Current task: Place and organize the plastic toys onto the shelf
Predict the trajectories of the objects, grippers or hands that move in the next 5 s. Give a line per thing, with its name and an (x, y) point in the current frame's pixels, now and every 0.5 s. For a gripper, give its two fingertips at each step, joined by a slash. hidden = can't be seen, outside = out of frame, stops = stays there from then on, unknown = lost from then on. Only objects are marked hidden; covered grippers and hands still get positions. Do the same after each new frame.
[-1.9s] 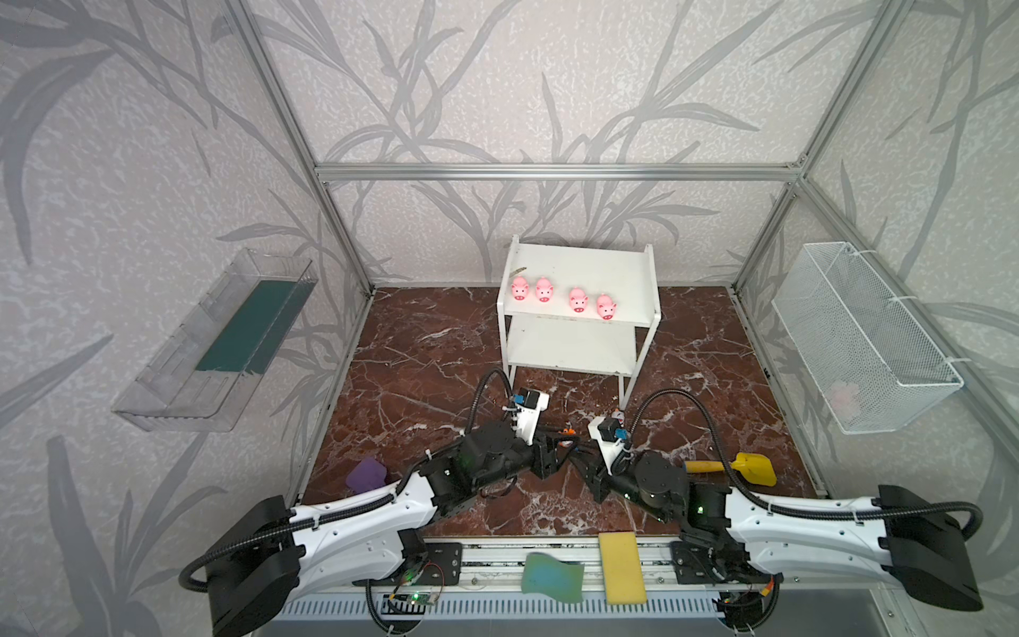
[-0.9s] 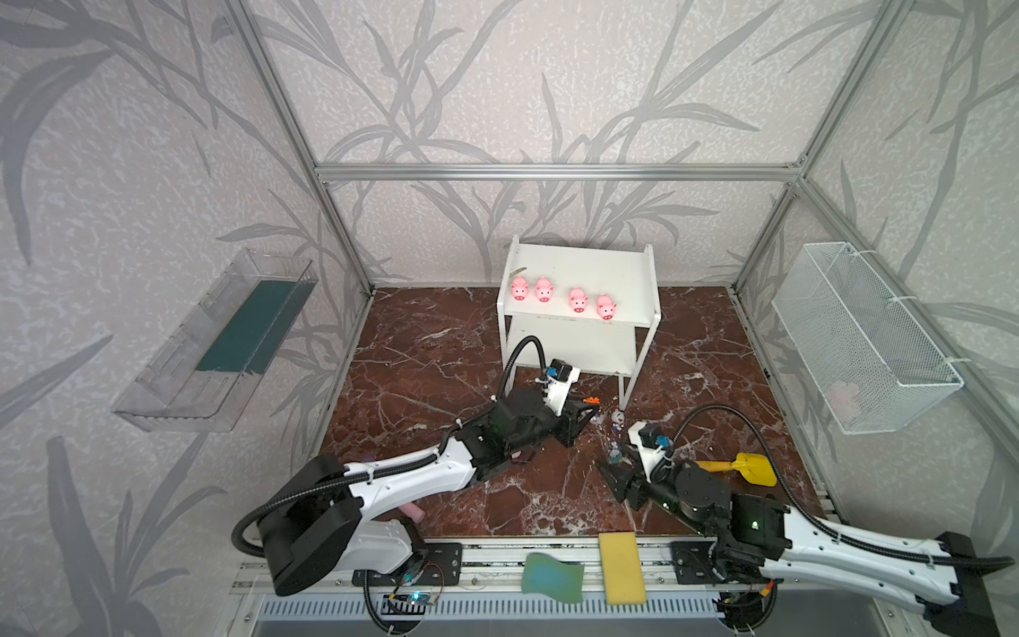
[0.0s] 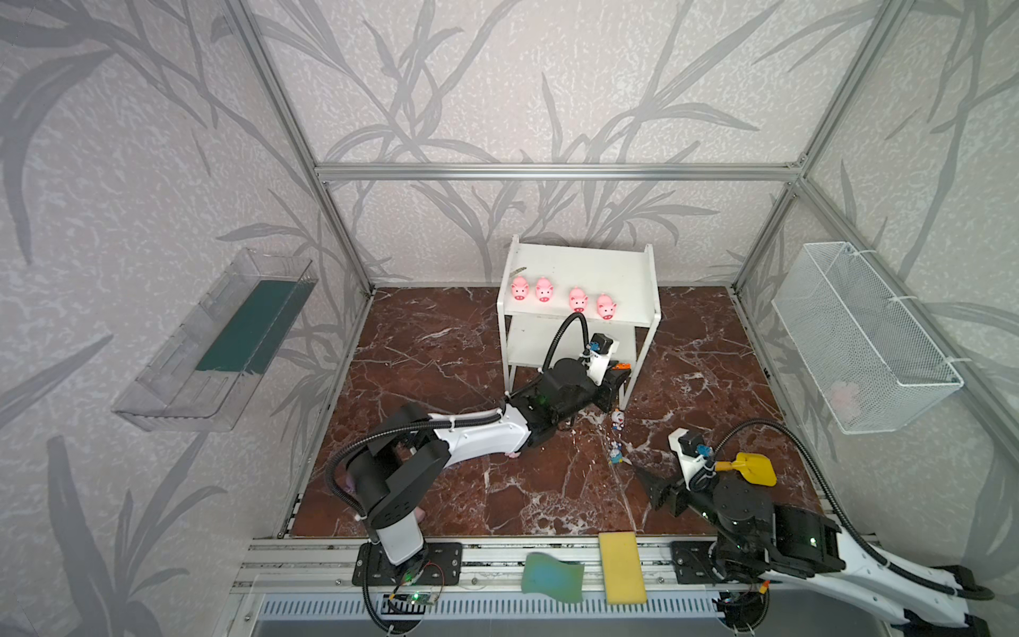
teal figurine: (615, 454) (615, 454) (615, 454) (615, 454) (615, 454) (615, 454) (615, 454) (596, 454) (577, 454) (565, 454) (565, 454)
robot's left gripper: (621, 365)/(629, 371) (621, 356)/(629, 361) (619, 349)/(631, 357) (612, 346)/(633, 358) (597, 346)/(629, 364) (566, 354)/(603, 374) (514, 386)/(552, 403) (488, 395)/(528, 410) (484, 398)/(524, 413) stops
robot's right gripper: (634, 466)/(664, 444) (634, 466)/(664, 444) (634, 467)/(664, 445) (634, 467)/(664, 445) (629, 466)/(661, 442) (617, 456)/(650, 430) (622, 454)/(637, 449) (623, 457)/(631, 455) (591, 449)/(600, 446) (575, 448)/(583, 444) (567, 434)/(575, 430)

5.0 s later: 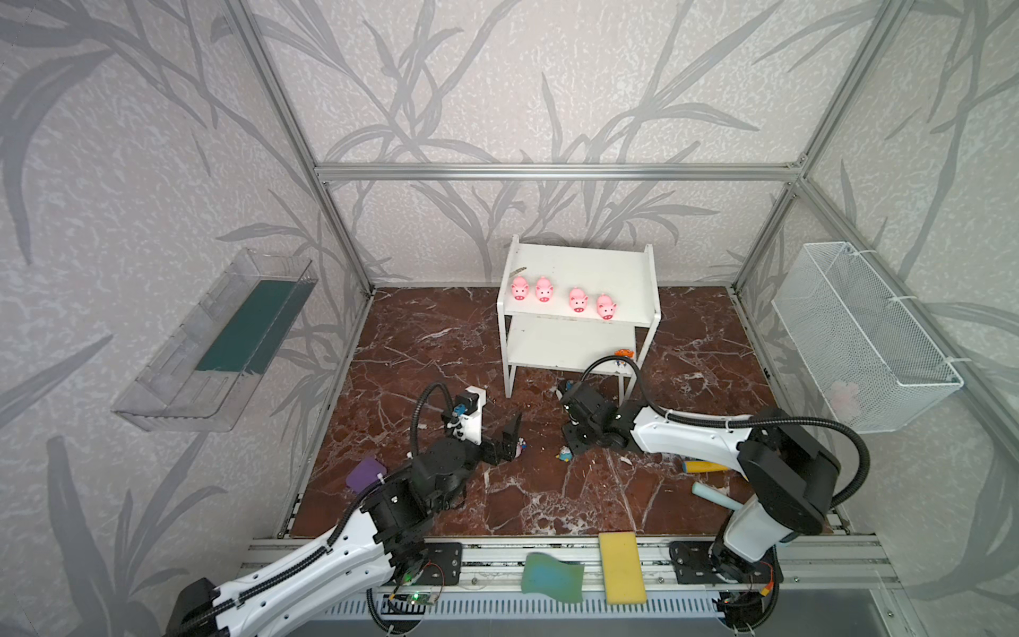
teal figurine: (565, 454) (564, 455) (565, 455) (559, 457) (558, 456) (559, 454) (564, 442) (568, 435) (570, 435) (573, 435) (582, 422)
robot's left gripper: (480, 399)/(520, 414) (479, 401)/(520, 416) (481, 403)/(521, 418) (480, 402)/(520, 417) (480, 402)/(520, 417) (481, 403)/(521, 418) (514, 418)/(546, 438) (550, 431)/(566, 446) (567, 429)/(577, 437) (577, 430)/(583, 436) (579, 419)/(586, 425)
robot's right gripper: (567, 434)/(575, 430) (579, 464)/(586, 460) (577, 462)/(588, 456) (566, 463)/(579, 455) (557, 462)/(571, 450) (560, 462)/(565, 457) (563, 451)/(568, 445) (567, 443)/(572, 438) (568, 448)/(572, 442) (573, 448)/(577, 441) (576, 457)/(588, 439)

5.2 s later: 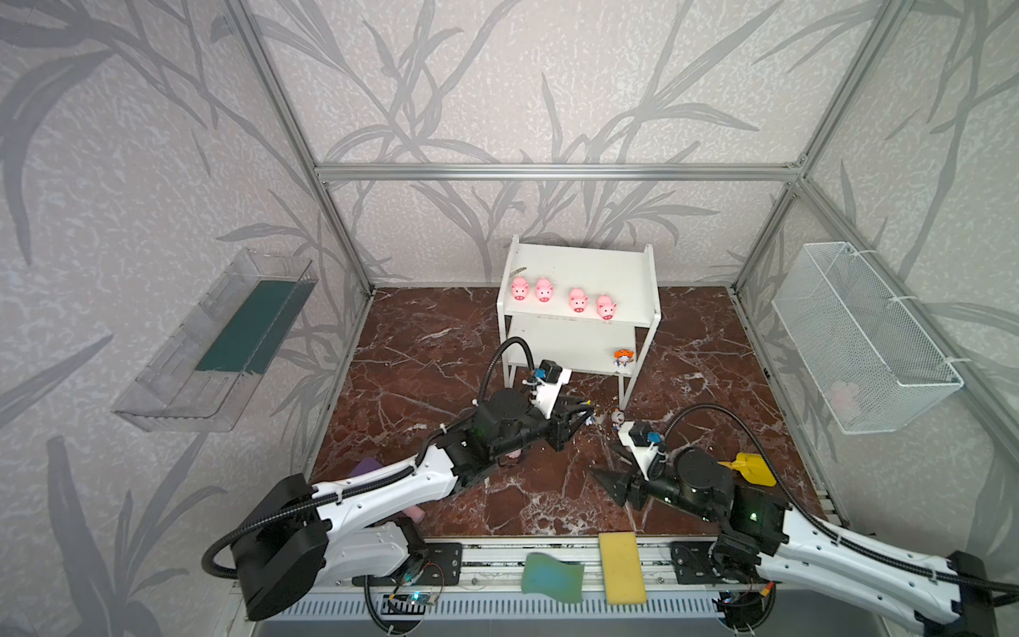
teal figurine: (588, 414) (605, 381) (602, 369) (603, 368) (601, 362) (599, 355) stops
robot's left gripper: (585, 402)/(592, 409) (605, 370)/(614, 376) (600, 360)/(609, 366) (603, 358)/(611, 364) (601, 352)/(610, 358) (597, 344)/(605, 351) (594, 341)/(603, 347) (593, 339)/(602, 345) (586, 335)/(607, 349) (576, 337)/(602, 352) (571, 339)/(597, 354)
robot's right gripper: (590, 469)/(606, 444) (627, 471)/(651, 445) stops

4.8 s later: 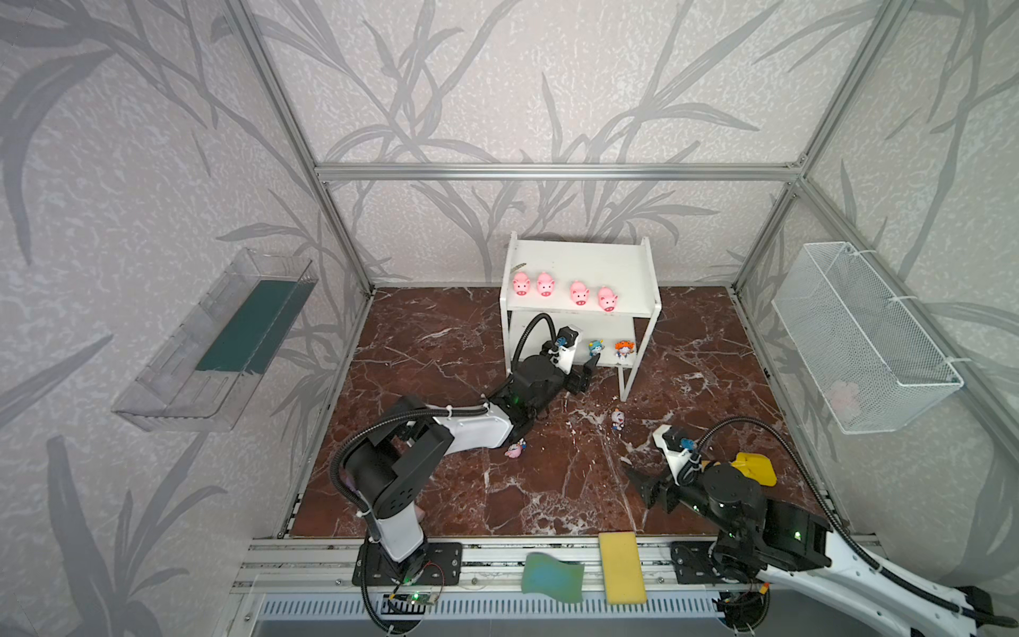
grey-white figurine: (618, 420) (618, 420) (618, 420) (618, 420) (618, 420) (618, 420) (618, 420) hidden hidden (611, 427) (594, 430)
robot's left gripper: (572, 339)/(598, 354) (570, 338)/(595, 353) (564, 335)/(590, 349) (554, 343)/(581, 357) (538, 357)/(566, 374) (533, 377)/(560, 397) (532, 377)/(560, 397) (531, 378)/(559, 398) (531, 378)/(559, 398) (530, 382)/(557, 402) (552, 411)/(574, 433)
robot's right gripper: (624, 467)/(650, 442) (624, 460)/(653, 440) (624, 457)/(654, 439) (624, 450)/(655, 438) (626, 433)/(647, 432) (620, 425)/(637, 426) (614, 423)/(629, 424) (613, 423)/(628, 423) (609, 421)/(619, 420) (606, 429)/(612, 427) (592, 432)/(596, 429)

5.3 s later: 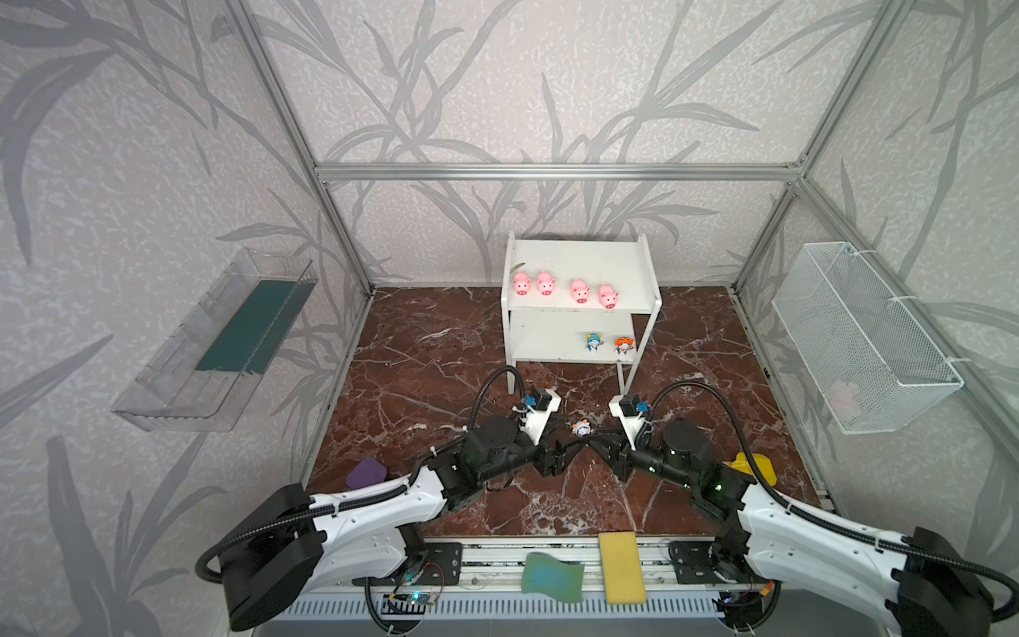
grey-white figurine: (583, 432) (581, 432) (580, 432) (576, 430) (580, 395) (572, 374) (568, 361) (567, 354) (567, 351) stops
robot's left gripper: (568, 421)/(586, 440) (578, 424)/(589, 435) (581, 426)/(588, 433) (574, 419)/(582, 426) (579, 385)/(587, 393) (573, 357)/(581, 364) (568, 344)/(576, 350) (564, 337)/(573, 344) (556, 332)/(576, 346) (544, 332)/(575, 352) (520, 342)/(557, 364)
robot's right gripper: (585, 437)/(588, 433) (582, 442)/(585, 437) (581, 442)/(585, 436) (580, 451)/(590, 435) (597, 462)/(615, 436) (611, 469)/(632, 441) (611, 468)/(634, 441) (611, 468)/(633, 441) (611, 468)/(633, 441) (609, 467)/(631, 440) (597, 468)/(620, 441)

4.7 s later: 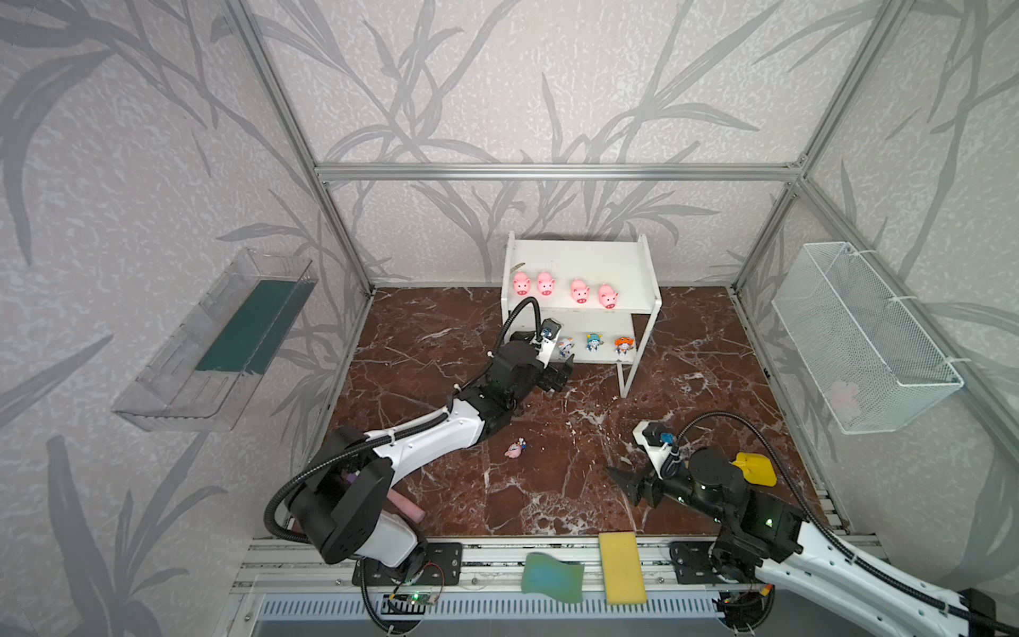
pink and blue figurine: (516, 449) (516, 449) (516, 449) (514, 452) (510, 456) (507, 459) (503, 467) (499, 475) (495, 478) (495, 477) (509, 476)
robot's left gripper: (537, 333)/(571, 355) (508, 354)/(547, 375) (469, 403)/(509, 414) (452, 414)/(493, 418) stops
robot's right gripper: (607, 468)/(629, 440) (586, 470)/(610, 441) (545, 477)/(564, 449) (536, 450)/(542, 445) (529, 428)/(535, 424) (514, 440)/(519, 435) (512, 472)/(517, 465) (512, 491)/(522, 472) (496, 491)/(504, 473) (496, 488)/(500, 479) (514, 482)/(519, 474)

